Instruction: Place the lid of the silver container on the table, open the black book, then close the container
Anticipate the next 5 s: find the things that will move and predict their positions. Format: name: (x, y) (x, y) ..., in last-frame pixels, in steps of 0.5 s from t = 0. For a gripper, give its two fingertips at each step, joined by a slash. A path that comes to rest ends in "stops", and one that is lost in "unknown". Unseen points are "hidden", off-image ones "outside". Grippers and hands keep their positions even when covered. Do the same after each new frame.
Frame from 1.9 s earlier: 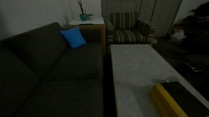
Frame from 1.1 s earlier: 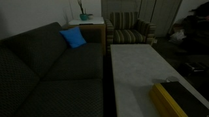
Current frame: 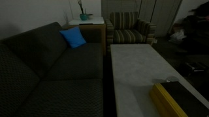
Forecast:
gripper: outside outside outside outside outside (196, 54)/(181, 53) (185, 66)/(172, 66) (186, 75)/(173, 74) (186, 74)/(173, 73) (185, 77)/(171, 77) (185, 79)/(171, 80)

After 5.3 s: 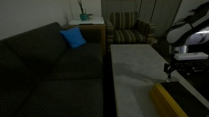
gripper: (184, 78)/(170, 79) (181, 77)/(167, 78) (179, 79)/(166, 79) (178, 78)/(166, 79) (178, 80)/(166, 81) (182, 79)/(168, 80) (181, 78)/(167, 78) (178, 79)/(167, 79) (174, 79)/(169, 79) (173, 79)/(169, 79) (178, 81)/(167, 81)

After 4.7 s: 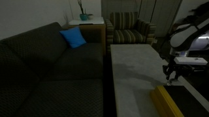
gripper: (175, 80)/(168, 80) (182, 81)/(168, 81) (186, 83)/(171, 83) (188, 84)/(172, 84) (184, 81)/(169, 82) (181, 81)/(167, 81) (184, 83)/(169, 84) (185, 83)/(170, 84) (183, 84)/(172, 85) (181, 84)/(170, 84) (176, 81)/(166, 81)

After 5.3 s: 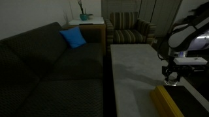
round silver lid: (172, 79) (173, 80) (177, 78) (181, 78) (183, 79) (185, 81) (185, 81) (189, 82) (195, 83) (193, 90) (192, 92)
gripper: (177, 81)/(167, 81) (179, 82)/(169, 83) (180, 78)/(170, 78) (194, 84)/(181, 84) (198, 85)/(185, 85) (191, 82)/(179, 81) (190, 82)/(178, 81) (190, 80)/(179, 80) (202, 84)/(188, 84) (199, 91)/(186, 90) (197, 94)/(185, 93)

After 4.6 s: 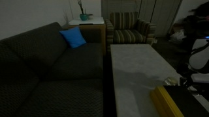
gripper: (198, 93)/(185, 92) (197, 94)/(185, 93) (200, 94)/(183, 93) (202, 90)/(185, 90) outside/(191, 89) outside/(197, 87) outside/(197, 87) outside/(196, 90) outside/(203, 94) outside/(203, 94) (204, 93)/(198, 94)

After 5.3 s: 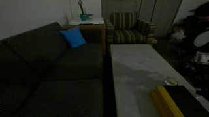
round silver lid: (192, 95) (192, 95) (192, 95) (192, 95) (191, 94) (189, 94) (189, 94) (187, 94) stops
gripper: (203, 94)/(199, 95) (199, 98)/(199, 98) (198, 104)/(198, 104) (195, 104)/(195, 104) (195, 104)/(195, 104) (199, 103)/(199, 103) (198, 100)/(198, 100) (195, 98)/(195, 98) (195, 98)/(195, 98) (191, 98)/(191, 98) (190, 99)/(190, 99)

